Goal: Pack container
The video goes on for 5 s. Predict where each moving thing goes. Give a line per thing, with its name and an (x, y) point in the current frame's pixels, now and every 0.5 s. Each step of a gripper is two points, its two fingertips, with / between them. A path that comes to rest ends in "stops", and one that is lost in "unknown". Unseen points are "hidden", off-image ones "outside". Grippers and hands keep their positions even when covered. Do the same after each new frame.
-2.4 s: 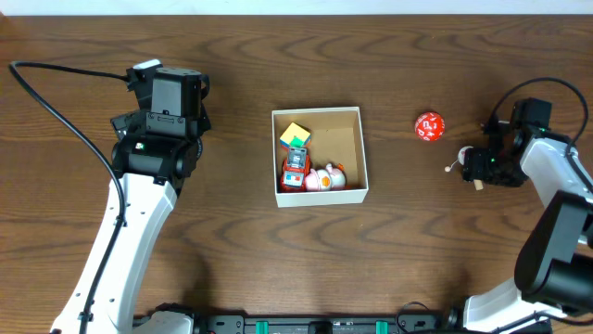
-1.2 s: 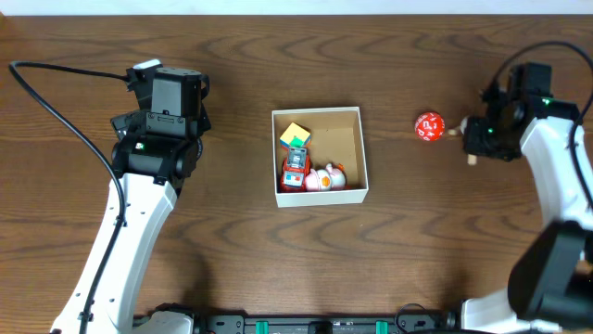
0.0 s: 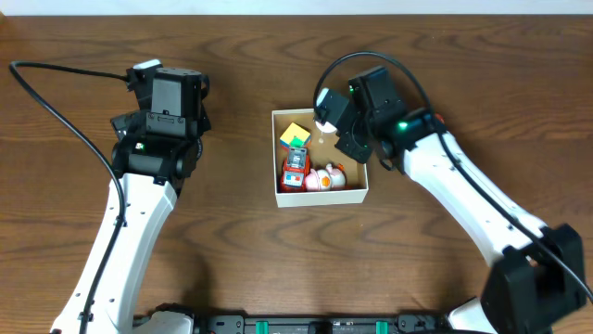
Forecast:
small white rattle drum with wooden handle: (332, 114) (331, 129) (329, 143) (329, 149) stops
red ball-shaped die with white markings: (429, 126) hidden hidden hidden hidden (429, 126) (429, 126) (421, 114) (383, 99) (345, 123) (341, 129)
robot's right gripper: (342, 133)/(344, 129) (337, 142)/(346, 127) (360, 103)/(396, 77) (431, 87)/(478, 82) (418, 106)/(464, 103) (410, 121)/(451, 118) (427, 122)/(430, 122) (426, 102)/(432, 102) (359, 104)/(366, 100) (336, 127)/(343, 121) (330, 140)/(347, 126)

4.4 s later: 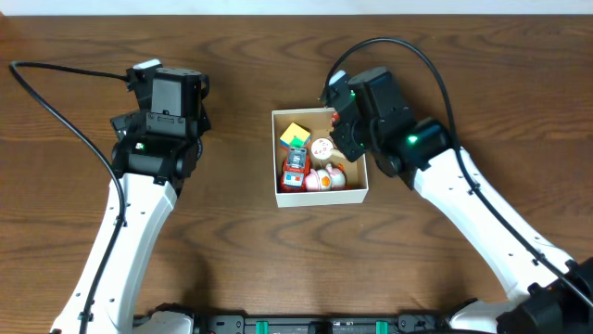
red ball-shaped die with white markings: (346, 122) (341, 129) hidden (325, 134) stops
robot's right gripper: (337, 125)/(344, 119) (334, 135)/(343, 127) (324, 147)/(353, 122) (347, 127)/(384, 110) (373, 116)/(419, 106) (373, 116)/(419, 106) (373, 116)/(419, 106) (371, 107)/(428, 92) (545, 230)/outside (515, 237)/(588, 242) (466, 192)/(523, 197)

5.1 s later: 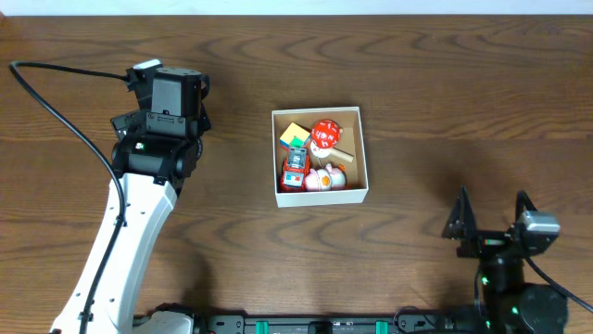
robot's left gripper: (130, 123)/(180, 105) (130, 123)/(180, 105) (130, 123)/(180, 105) (130, 123)/(180, 105) (130, 123)/(180, 105) (109, 123)/(163, 99) (8, 228)/(69, 189) (71, 256)/(114, 220) (116, 232)/(150, 200) (127, 231)/(161, 201) (134, 209)/(180, 193)
robot's right gripper: (461, 186)/(517, 191) (440, 184)/(489, 187) (436, 185)/(484, 189) stops

